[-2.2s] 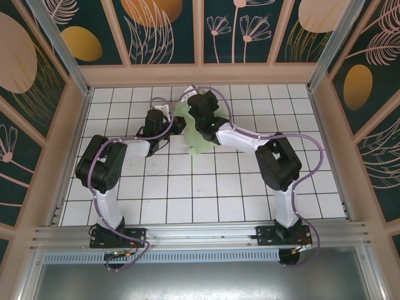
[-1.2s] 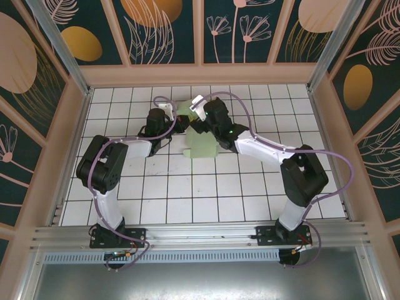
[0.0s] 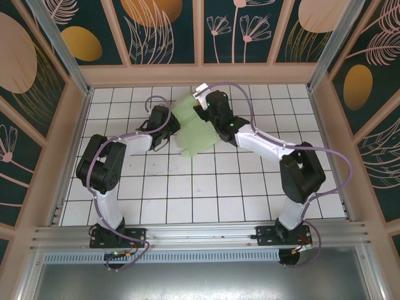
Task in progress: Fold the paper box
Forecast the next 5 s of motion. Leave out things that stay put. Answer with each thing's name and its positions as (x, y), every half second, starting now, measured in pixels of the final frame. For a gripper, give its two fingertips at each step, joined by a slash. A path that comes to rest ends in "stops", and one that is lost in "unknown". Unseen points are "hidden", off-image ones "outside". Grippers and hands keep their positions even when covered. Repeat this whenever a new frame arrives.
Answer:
light green paper box: (195, 125) (194, 124) (194, 123) (193, 123) (193, 124) (190, 127) (188, 131) (182, 138) (169, 155) (169, 160) (172, 159)
robot's left gripper: (176, 124)/(176, 123) (176, 122)/(176, 122) (176, 122)/(176, 122) (176, 122)/(176, 122) (176, 122)/(176, 122) (177, 123)/(177, 123) (176, 122)/(176, 122) (170, 121)/(170, 121) (156, 146)/(156, 146) (155, 154)/(158, 157) (155, 127)/(169, 135)
robot's right gripper: (200, 103)/(212, 94) (195, 99)/(203, 93) (194, 98)/(201, 92) (198, 109)/(206, 103) (204, 106)/(207, 104) (198, 109)/(209, 101) (198, 102)/(217, 93) (209, 113)/(226, 105) (204, 121)/(219, 111) (199, 131)/(212, 120) (196, 136)/(209, 125)

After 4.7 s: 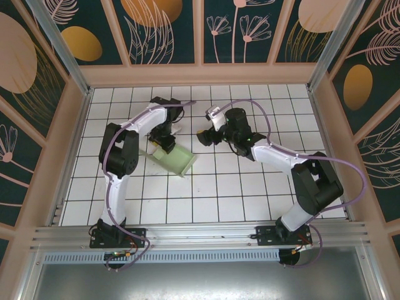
light green paper box: (172, 159) (172, 158) (173, 157) (173, 157) (175, 156) (189, 146) (202, 136) (205, 134) (194, 126) stops
robot's left gripper: (157, 147)/(165, 152) (136, 111)/(159, 117) (111, 116)/(135, 110) (119, 111)/(142, 106) (127, 111)/(149, 107) (127, 112)/(149, 107) (135, 115)/(156, 112) (138, 115)/(158, 112) (130, 118)/(150, 110) (140, 125)/(158, 117) (170, 136)/(181, 131)
robot's right gripper: (199, 132)/(212, 121) (192, 140)/(204, 130) (172, 144)/(184, 135) (202, 139)/(217, 135) (192, 138)/(206, 133) (174, 147)/(187, 139) (217, 140)/(233, 139) (230, 145)/(241, 146) (197, 154)/(207, 152) (201, 147)/(214, 143) (213, 141)/(226, 139)

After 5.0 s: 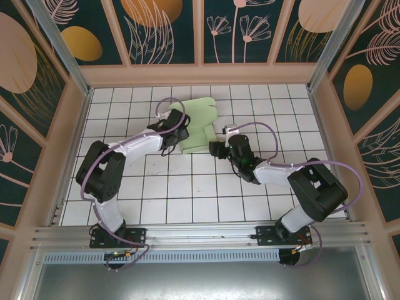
robot's left gripper: (170, 136)/(181, 131) (175, 139)/(182, 137) (178, 141)/(180, 140) stops
robot's right gripper: (213, 141)/(226, 139) (213, 142)/(227, 140) (214, 136)/(227, 134) (211, 135)/(219, 134) (210, 136)/(215, 135) (210, 128)/(219, 128) (212, 131)/(214, 131) (211, 133)/(213, 133) (210, 134)/(212, 133) (213, 136)/(214, 135) (213, 136)/(215, 135)

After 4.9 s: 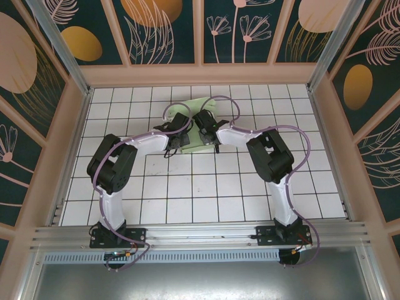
robot's left gripper: (178, 140)/(179, 140) (179, 140)/(180, 140) (178, 141)/(179, 140) (177, 141)/(180, 141) (177, 141)/(179, 140) (177, 141)/(180, 140) (178, 141)/(180, 140) (169, 141)/(180, 137) (160, 142)/(173, 138) (160, 140)/(173, 136) (162, 138)/(175, 134)
robot's right gripper: (211, 135)/(214, 134) (213, 136)/(215, 135) (211, 137)/(217, 136) (209, 127)/(223, 126) (207, 131)/(214, 131) (208, 134)/(212, 134) (210, 133)/(211, 132) (212, 132)/(213, 131) (214, 130)/(215, 130) (208, 132)/(219, 128) (213, 133)/(220, 132)

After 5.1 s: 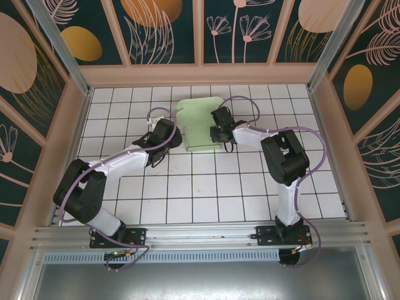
light green paper box: (201, 123) (195, 121) (194, 120) (194, 120) (194, 120) (194, 121) (194, 121) (194, 121) (195, 121) (205, 115) (208, 113)
robot's right gripper: (216, 135)/(220, 134) (212, 132)/(213, 132) (211, 128)/(212, 128) (208, 134)/(215, 132) (209, 130)/(216, 129) (211, 131)/(215, 131) (211, 127)/(217, 127) (214, 128)/(219, 129) (213, 133)/(216, 135) (214, 133)/(216, 134) (218, 130)/(219, 129)

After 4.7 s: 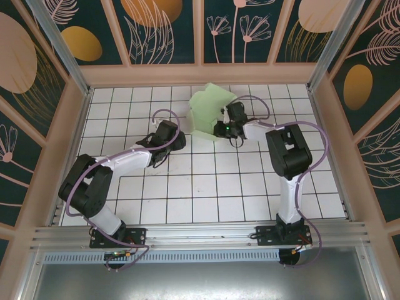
light green paper box: (211, 112) (206, 113) (202, 115) (200, 118) (199, 122) (199, 125) (199, 125) (198, 126) (198, 127) (198, 131) (199, 133)
robot's left gripper: (166, 141)/(180, 138) (166, 141)/(180, 138) (166, 141)/(180, 138) (164, 142)/(178, 138) (163, 141)/(177, 138) (162, 141)/(180, 137) (153, 114)/(174, 111) (151, 105)/(172, 105) (154, 108)/(174, 109) (156, 107)/(175, 112) (171, 119)/(178, 124)
robot's right gripper: (216, 132)/(218, 132) (221, 130)/(221, 130) (219, 127)/(220, 127) (217, 135)/(218, 134) (212, 133)/(220, 130) (213, 129)/(222, 127) (220, 113)/(231, 107) (215, 106)/(221, 97) (215, 112)/(216, 110) (216, 116)/(216, 116) (216, 118)/(216, 118)

